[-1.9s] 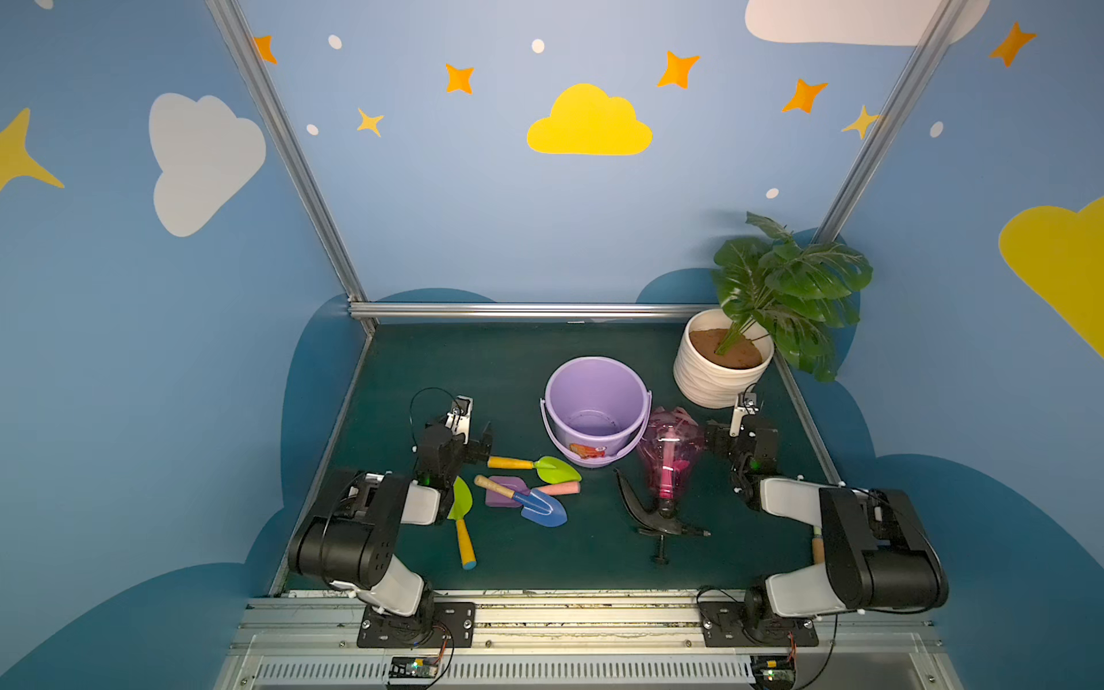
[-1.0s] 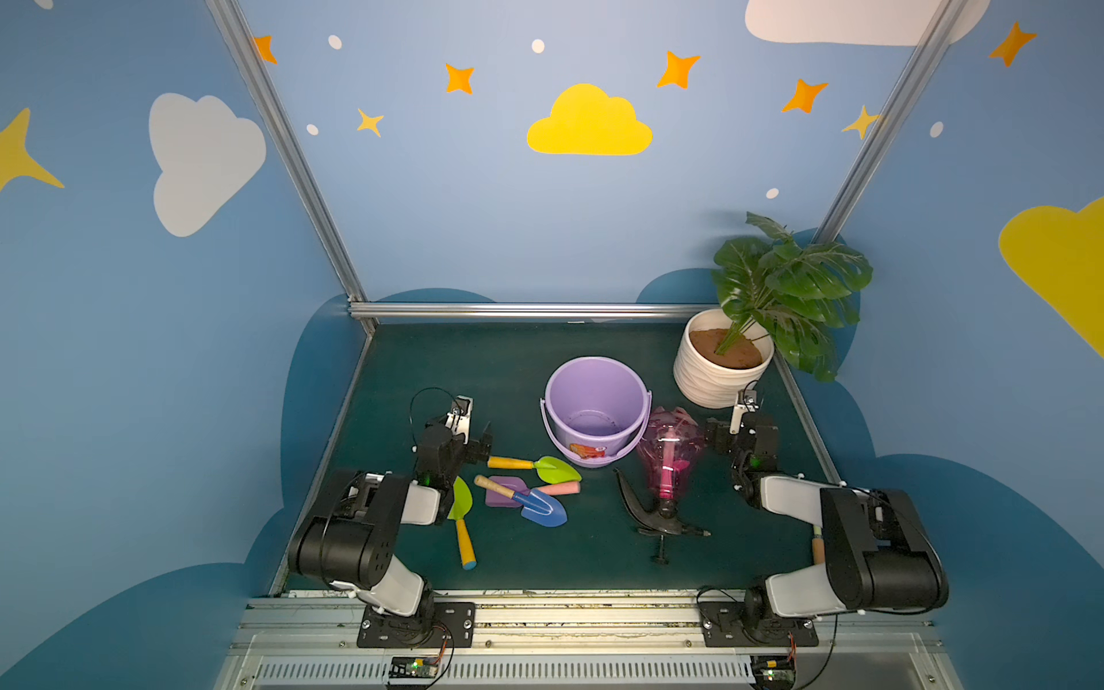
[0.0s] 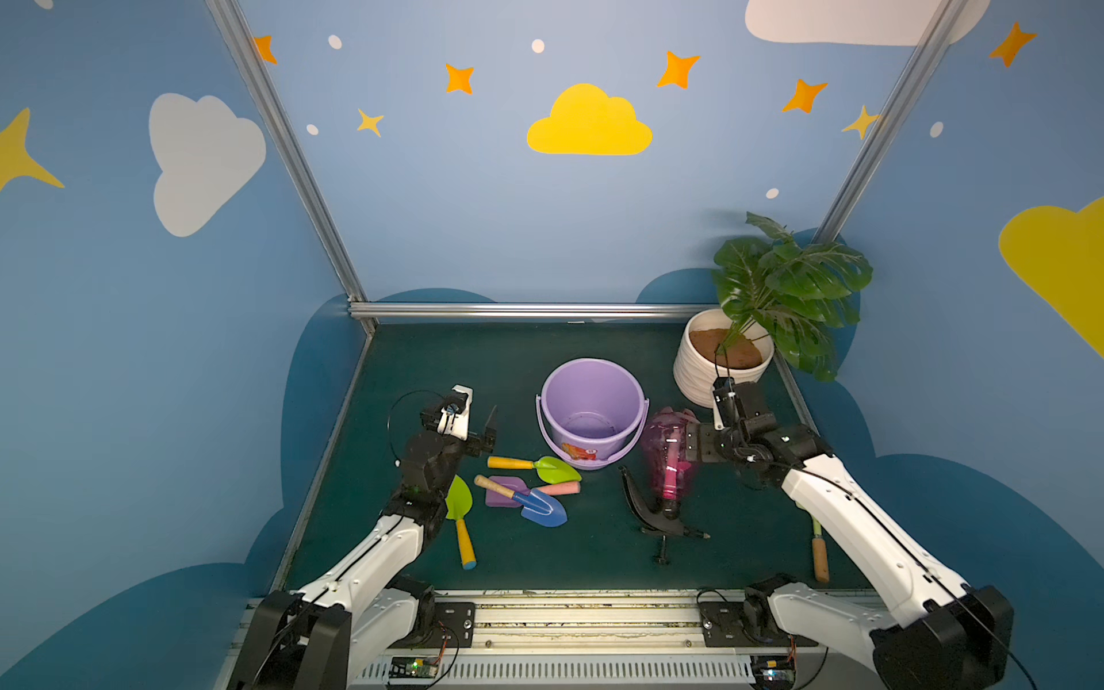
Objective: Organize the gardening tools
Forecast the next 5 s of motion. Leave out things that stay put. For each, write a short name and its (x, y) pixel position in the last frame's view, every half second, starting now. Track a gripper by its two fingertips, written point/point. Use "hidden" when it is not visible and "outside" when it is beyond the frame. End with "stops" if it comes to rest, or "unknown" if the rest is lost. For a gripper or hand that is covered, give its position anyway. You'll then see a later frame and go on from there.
pink spray bottle: (669, 476) (671, 474) (668, 471) (667, 468) (668, 467) (678, 472) (689, 477) (696, 483) (689, 491) stops
left gripper: (497, 405)/(485, 423) (507, 409)/(490, 423) (509, 412)/(492, 424) (512, 413)/(493, 425) (519, 414)/(502, 429) (546, 416)/(538, 446) (574, 418)/(573, 463) (602, 427)/(606, 483) (637, 464)/(625, 517) (668, 493)/(652, 535) (682, 508)/(671, 535)
right gripper: (687, 428)/(683, 457) (685, 481)/(681, 514) (662, 491)/(657, 521) (659, 490)/(655, 514) (660, 489)/(657, 508) (676, 490)/(676, 510) (691, 492)/(694, 512) (702, 494)/(708, 515) (696, 499)/(705, 518) stops

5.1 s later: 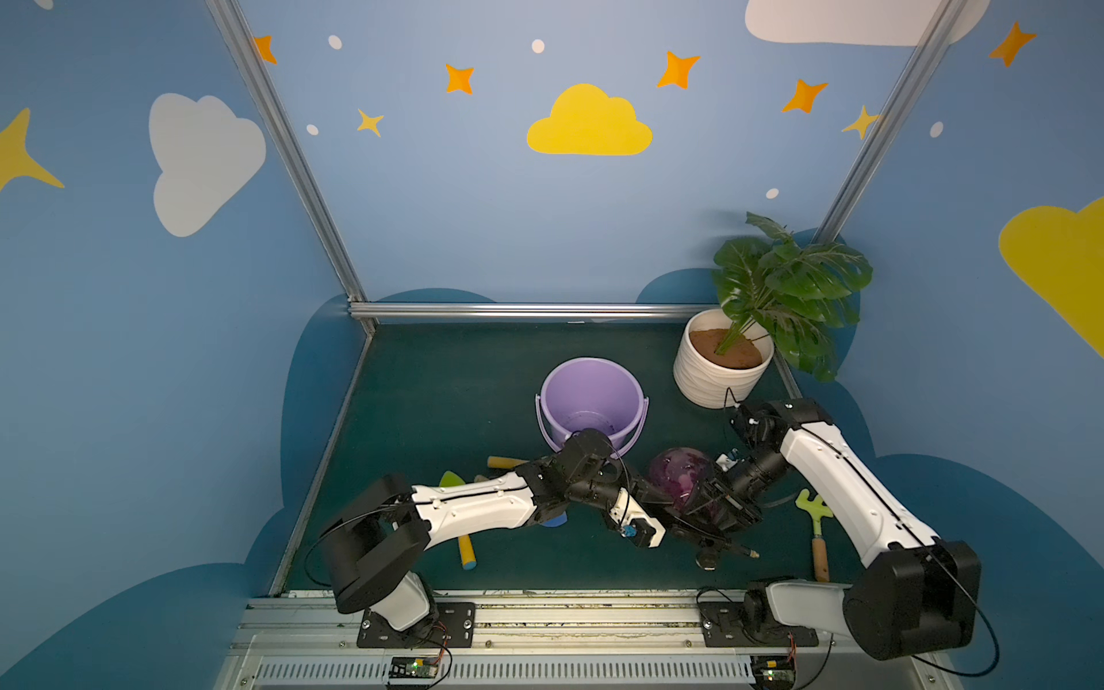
pink spray bottle: (687, 493) (687, 492) (692, 480) (699, 466) (699, 439) stops
left gripper: (683, 511)/(674, 533) (686, 515)/(681, 530) (703, 488)/(701, 501) (719, 443)/(722, 455) (706, 400)/(716, 410) (704, 395)/(714, 404) (703, 395)/(716, 406) (679, 391)/(706, 420) (593, 403)/(617, 428) (493, 420)/(519, 425) (489, 429)/(513, 436)
right gripper: (693, 500)/(704, 519) (686, 488)/(721, 531) (734, 420)/(743, 451) (759, 372)/(750, 393) (776, 379)/(767, 403) (772, 386)/(763, 411) (764, 387)/(757, 413) (727, 394)/(726, 418) (661, 426)/(665, 456) (593, 479)/(610, 508) (556, 494)/(580, 521)

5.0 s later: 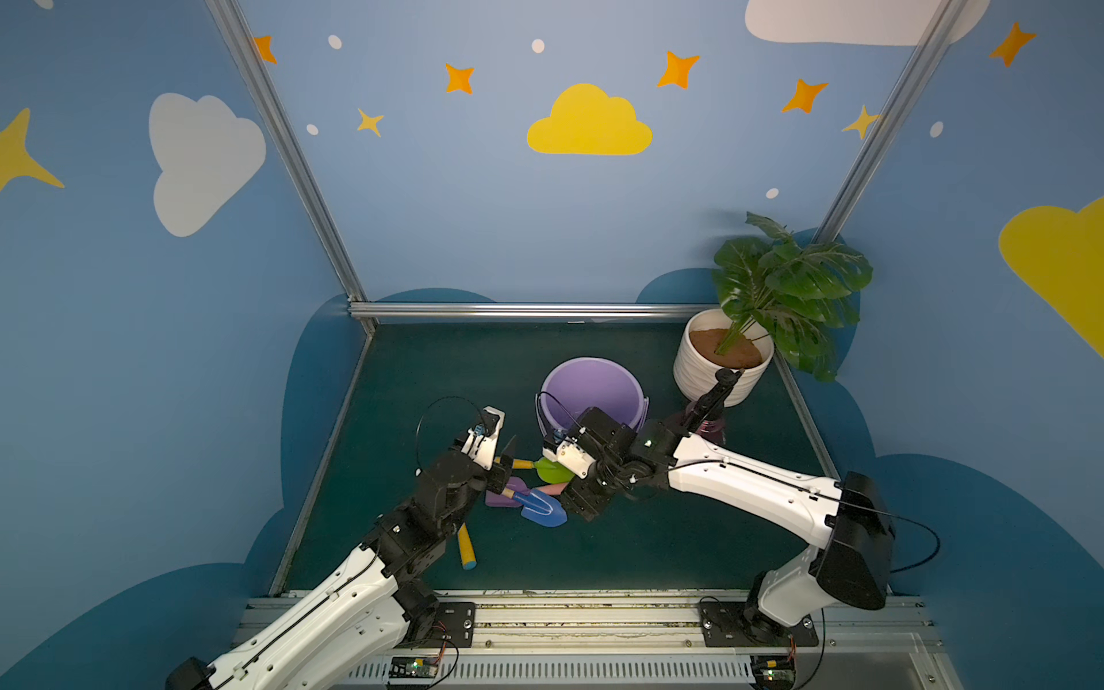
blue trowel with wooden handle: (528, 502) (528, 502) (528, 502) (527, 501) (531, 496) (555, 485) (587, 486) (598, 483) (597, 484) (591, 484) (581, 468)
left gripper: (492, 430)/(516, 436) (452, 424)/(478, 428) (436, 428)/(463, 431) (435, 428)/(461, 431) (436, 428)/(463, 431) (445, 428)/(473, 431) (479, 426)/(508, 438) (510, 434)/(533, 454) (545, 446)/(554, 465) (553, 451)/(554, 460) (539, 439)/(537, 448)
right gripper: (559, 493)/(583, 521) (521, 505)/(543, 526) (505, 502)/(526, 513) (510, 499)/(524, 502) (519, 493)/(530, 493) (545, 483)/(555, 480) (576, 486)/(587, 481) (594, 488)/(602, 481) (596, 489)/(603, 481) (587, 489)/(595, 478) (590, 467)/(596, 453)

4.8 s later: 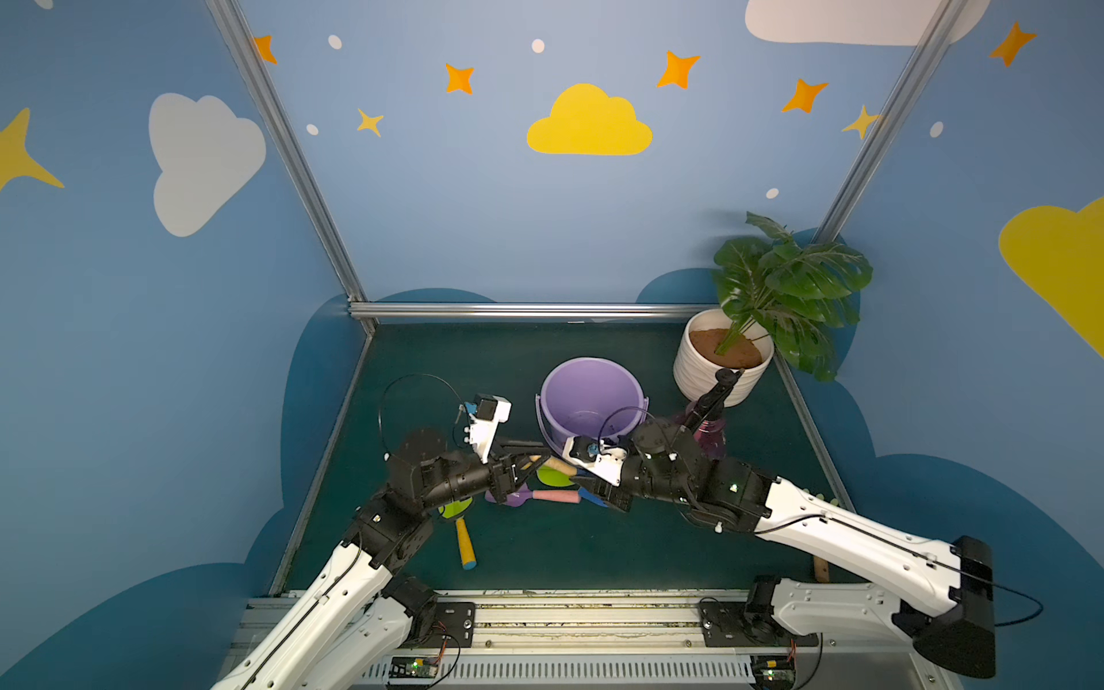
blue trowel with wooden handle: (588, 483) (569, 445) (566, 428) (567, 426) (568, 424) (582, 417) (613, 396) (624, 395) (616, 407) (612, 418) (612, 423)
left gripper: (550, 448)/(549, 457) (521, 424)/(519, 435) (507, 416)/(507, 426) (508, 411)/(507, 422) (509, 410)/(507, 421) (498, 416)/(506, 423) (484, 423)/(502, 428) (481, 429)/(499, 434) (479, 434)/(498, 440) (479, 438)/(498, 444) (478, 461)/(499, 466)
right gripper: (578, 486)/(588, 473) (609, 438)/(607, 424) (618, 435)/(614, 424) (608, 438)/(605, 429) (603, 440)/(602, 432) (616, 431)/(616, 424) (642, 406)/(641, 399) (644, 396)/(640, 389) (630, 400)/(625, 393) (626, 402)/(616, 396) (623, 409)/(610, 402)

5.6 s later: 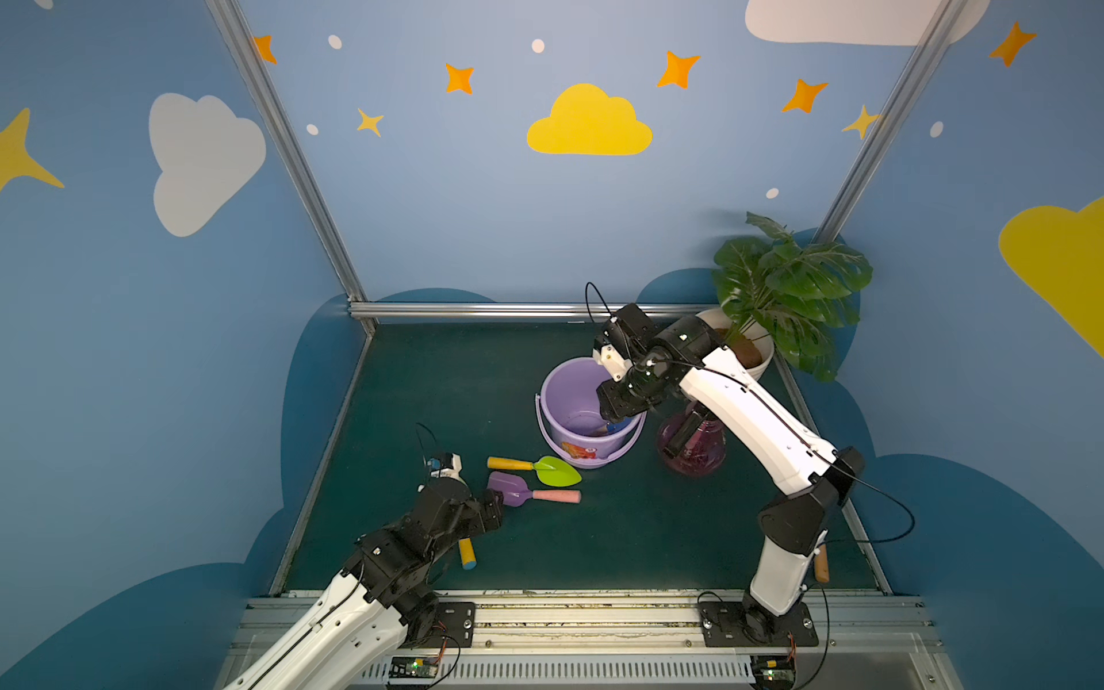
green trowel with yellow handle: (459, 517) (459, 517) (459, 517) (459, 517) (459, 517) (463, 515) (469, 497) (493, 473) (507, 471) (512, 483) (517, 495)
left gripper: (474, 502)/(500, 509) (457, 530)/(490, 533) (455, 531)/(492, 533) (454, 534)/(491, 532) (458, 536)/(482, 536) (460, 535)/(478, 535) (463, 523)/(479, 524) (480, 503)/(495, 506) (491, 501)/(505, 505) (496, 512)/(511, 515) (502, 522)/(517, 525)
right gripper: (612, 423)/(600, 412) (614, 424)/(602, 414) (614, 424)/(602, 414) (619, 423)/(607, 412) (619, 423)/(607, 412) (617, 424)/(605, 414) (609, 426)/(596, 414) (584, 436)/(569, 424) (573, 442)/(558, 429) stops

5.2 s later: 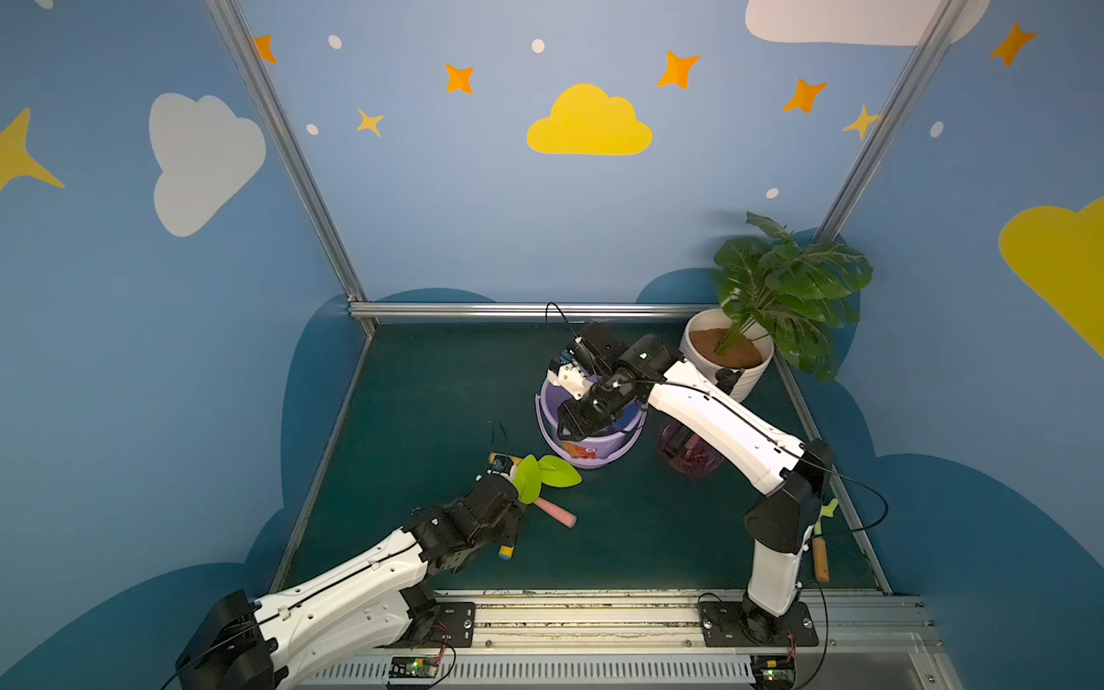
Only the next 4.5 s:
green trowel with yellow handle: (519, 500) (520, 500) (520, 498) (516, 487) (517, 475) (522, 472) (528, 471) (538, 457) (579, 402) (612, 374)
left gripper: (504, 526)/(519, 530) (502, 528)/(519, 533) (502, 528)/(519, 533) (501, 520)/(516, 525) (503, 505)/(517, 510) (508, 499)/(522, 504) (513, 496)/(527, 501) stops
right gripper: (574, 442)/(559, 428) (577, 442)/(561, 428) (578, 444)/(562, 430) (575, 445)/(560, 431) (563, 444)/(546, 431) (555, 443)/(540, 432) (548, 443)/(536, 433) (555, 430)/(547, 422) (603, 385)/(598, 376) (640, 371)/(635, 361)

